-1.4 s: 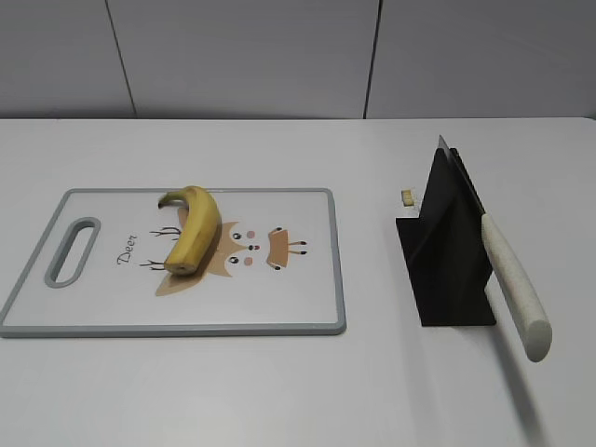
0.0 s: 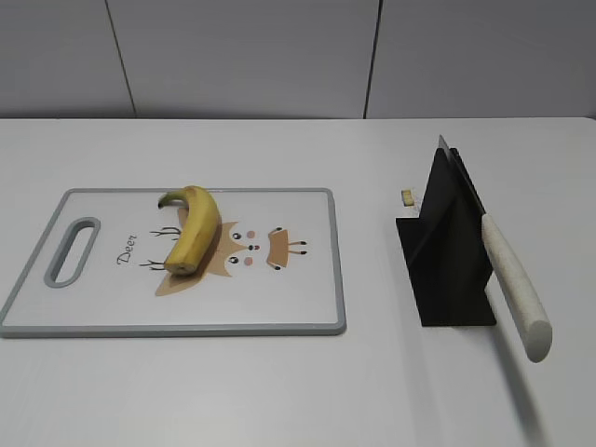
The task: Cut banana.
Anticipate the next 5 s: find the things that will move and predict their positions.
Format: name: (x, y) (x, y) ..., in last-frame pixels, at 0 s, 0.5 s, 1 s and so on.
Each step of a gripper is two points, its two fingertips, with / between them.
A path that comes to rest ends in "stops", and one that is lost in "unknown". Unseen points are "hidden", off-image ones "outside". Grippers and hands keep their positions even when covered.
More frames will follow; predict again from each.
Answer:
robot's right gripper: outside outside outside outside outside (533, 247)/outside (488, 266)/(559, 260) (478, 305)/(533, 301) (484, 308)/(509, 307) (485, 307)/(505, 307) (489, 290)/(509, 291)

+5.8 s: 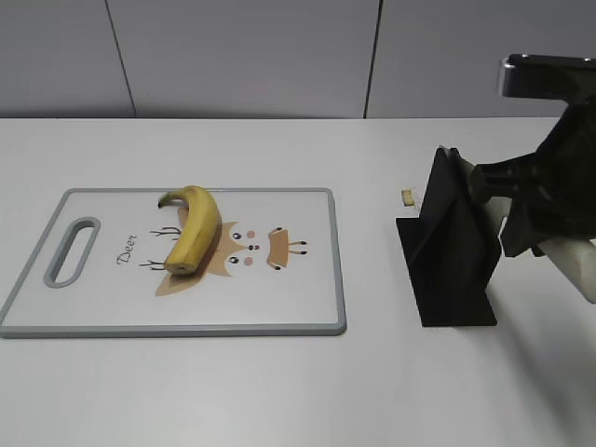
white-handled knife: (517, 216) (526, 193) (529, 138) (531, 91) (488, 66) (440, 45) (362, 66) (280, 94) (230, 112) (220, 113) (220, 113)
robot's left gripper: outside outside outside outside outside outside outside (16, 35)/(29, 95) (70, 78)/(78, 129) (86, 93)/(94, 138) (97, 117)/(100, 132)
robot's right gripper: (509, 247)/(530, 248) (517, 212)/(539, 213) (531, 150)/(553, 151) (532, 108)/(554, 106) (500, 80)/(517, 72) (456, 62)/(469, 49) (362, 73)/(369, 59) (308, 112)/(309, 98) (285, 125)/(286, 112) (272, 128)/(273, 115) (273, 132)/(274, 119)

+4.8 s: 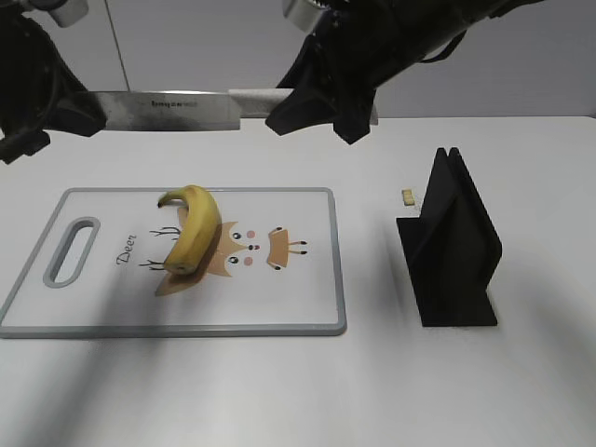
white-handled knife: (219, 109) (222, 121) (220, 168) (209, 188) (203, 205) (202, 222) (200, 232) (201, 237) (201, 241) stops
robot's left gripper: (96, 107)/(100, 128) (98, 128)/(99, 135) (105, 173)/(105, 177) (96, 209)/(96, 210) (96, 218)/(95, 220) (95, 237)/(95, 240) (93, 242)/(93, 245) (95, 242)/(95, 245) (99, 253)/(99, 256) stops
robot's right gripper: (271, 127)/(272, 114) (278, 139)/(280, 127) (281, 184)/(285, 173) (262, 205)/(266, 196) (258, 221)/(263, 212) (255, 235)/(261, 225) (252, 250)/(259, 239) (254, 249)/(260, 238) (258, 257)/(264, 246) (258, 265)/(264, 254) (259, 275)/(265, 264)

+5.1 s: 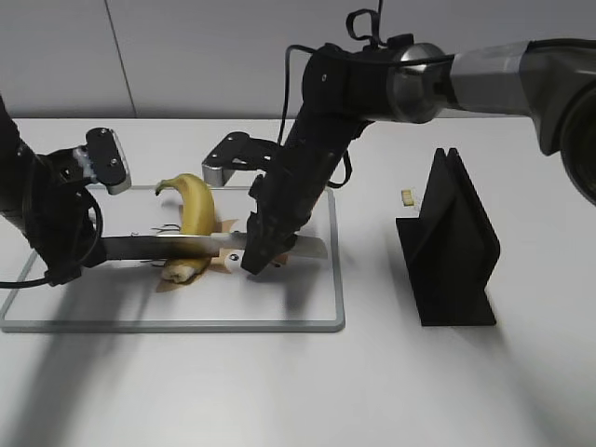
white-handled knife: (200, 246) (202, 248) (202, 234) (202, 220) (209, 199) (223, 170) (236, 125) (249, 65) (295, 61) (387, 106) (485, 135)
yellow banana: (191, 226) (193, 229) (193, 233) (193, 237) stops
robot's left gripper: (100, 253)/(100, 257) (104, 259)/(104, 265) (102, 266)/(102, 272) (102, 256)/(102, 260) (79, 198)/(80, 202) (59, 144)/(64, 163) outside/(31, 111) outside outside stops
robot's right gripper: (260, 276)/(265, 265) (261, 280)/(267, 269) (262, 281)/(267, 270) (263, 255)/(268, 244) (258, 207)/(263, 196) (261, 165)/(266, 153) (270, 138)/(274, 129) (272, 90)/(281, 82) (310, 89)/(324, 85) (382, 128)/(399, 125) (490, 160)/(511, 158)

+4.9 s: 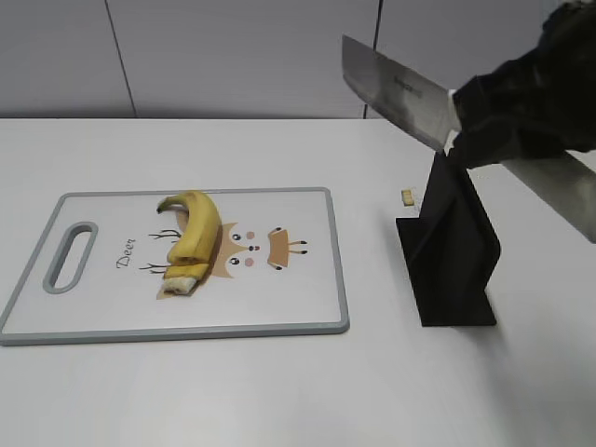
white-handled knife: (475, 136) (515, 134) (526, 141) (512, 172) (499, 203) (493, 220) (488, 233) stops
robot's right gripper: (462, 153)/(481, 151) (540, 164)/(563, 164) (511, 168)/(533, 169) (491, 200)/(512, 200) (488, 208)/(508, 208) (480, 242)/(500, 242) (458, 226)/(519, 227) (504, 133)/(573, 116) (562, 266)/outside outside outside

